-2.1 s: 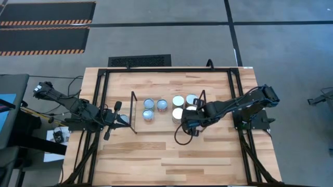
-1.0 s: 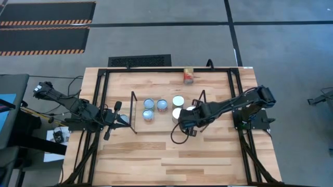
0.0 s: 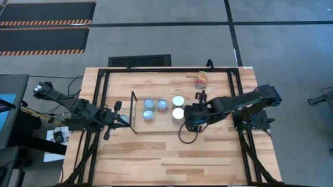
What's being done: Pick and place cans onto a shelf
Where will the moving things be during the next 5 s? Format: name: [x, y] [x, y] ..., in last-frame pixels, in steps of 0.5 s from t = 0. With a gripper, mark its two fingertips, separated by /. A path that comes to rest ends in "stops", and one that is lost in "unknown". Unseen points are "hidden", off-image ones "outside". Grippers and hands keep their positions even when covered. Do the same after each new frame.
robot's left gripper: [131, 126]/[131, 126] [135, 120]/[135, 120] stops
robot's right gripper: [190, 111]/[191, 108] [205, 81]/[205, 80] [209, 73]/[217, 72] [197, 72]/[206, 72] [194, 74]/[202, 74] [194, 75]/[203, 75] [196, 73]/[204, 73] [199, 70]/[204, 69] [201, 69]/[201, 68] [196, 70]/[199, 67] [197, 74]/[199, 71]

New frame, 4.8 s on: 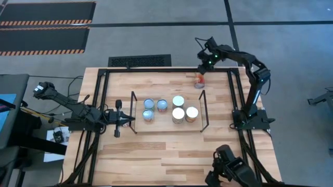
tall can with red and yellow label: [199, 80] [201, 83] [202, 86] [203, 88] [202, 90] [201, 91] [202, 89] [201, 90] [200, 91] [201, 86] [202, 80]
robot's right gripper: [195, 71]/[198, 68] [200, 74]/[201, 73] [204, 79]/[204, 78] [205, 81]/[207, 80] [204, 83]/[205, 82] [204, 83]/[204, 83] [206, 82]/[208, 80] [204, 83]/[206, 82] [203, 84]/[204, 84] [204, 85]/[204, 85] [204, 79]/[204, 79]

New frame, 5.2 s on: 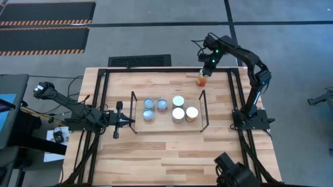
tall can with red and yellow label: [203, 78] [199, 80] [195, 82] [194, 84] [192, 86] [191, 89] stops
robot's right gripper: [203, 76]/[203, 76] [200, 73]/[200, 73] [195, 79]/[195, 79] [193, 81]/[193, 81] [191, 83]/[191, 83] [190, 87]/[190, 87] [190, 88]/[191, 88] [188, 87]/[190, 83] [189, 88]/[191, 84] [190, 88]/[191, 85] [191, 87]/[191, 86]

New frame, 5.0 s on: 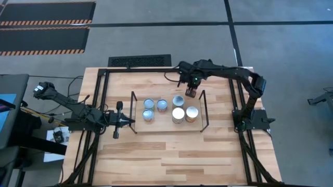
tall can with red and yellow label: [191, 90] [190, 94] [190, 101] [191, 103] stops
short can with silver lid: [124, 121] [124, 121] [124, 121] [124, 121] [124, 121] [124, 121] [124, 121] [124, 121] [124, 121] [122, 131] [138, 142]
robot's left gripper: [135, 122]/[135, 122] [135, 122]/[135, 122] [135, 122]/[135, 122] [135, 122]/[135, 122] [135, 122]/[135, 122] [134, 129]/[134, 129] [123, 138]/[123, 138] [120, 129]/[120, 129] [123, 119]/[123, 124] [123, 130]/[123, 130] [130, 160]/[130, 160]
robot's right gripper: [191, 87]/[191, 86] [191, 91]/[191, 91] [192, 99]/[192, 99] [191, 103]/[191, 103] [190, 104]/[191, 101] [185, 106]/[185, 106] [179, 120]/[179, 120] [189, 129]/[189, 129] [190, 136]/[190, 136] stops

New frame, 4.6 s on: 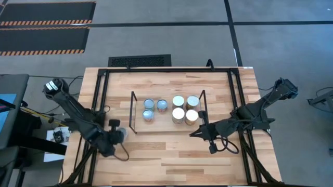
short can with silver lid: [122, 133] [142, 144] [157, 147] [160, 145] [160, 145] [160, 145] [160, 145] [160, 143] [161, 133] [162, 122] [163, 116]
robot's left gripper: [122, 137]/[122, 137] [137, 160]/[137, 160] [158, 153]/[158, 153] [161, 150]/[161, 150] [161, 149]/[161, 151] [145, 159]/[144, 159] [128, 144]/[128, 144] [126, 132]/[126, 132] [127, 129]/[127, 129] stops
robot's right gripper: [190, 137]/[190, 136] [190, 137]/[190, 136] [190, 137]/[190, 137] [190, 137]/[190, 137] [190, 137]/[190, 137] [179, 149]/[179, 149] [163, 157]/[163, 155] [161, 154]/[160, 148] [164, 150]/[163, 148] [160, 134]/[160, 134] [160, 123]/[160, 122]

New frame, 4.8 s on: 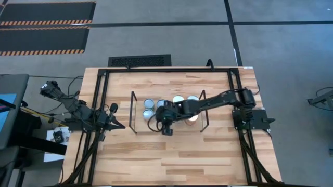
robot's left gripper: [125, 128]/[125, 128] [125, 128]/[125, 128] [125, 128]/[125, 128] [127, 125]/[127, 125] [128, 116]/[128, 116] [131, 106]/[131, 106] [129, 104]/[129, 104] [129, 104]/[129, 104] [129, 103]/[129, 103] [129, 100]/[129, 100] [129, 100]/[129, 100]
robot's right gripper: [159, 122]/[159, 122] [160, 121]/[160, 121] [160, 121]/[160, 119] [159, 123]/[159, 122] [167, 118]/[167, 118] [193, 107]/[193, 107] [205, 101]/[205, 100] [209, 99]/[209, 99] stops

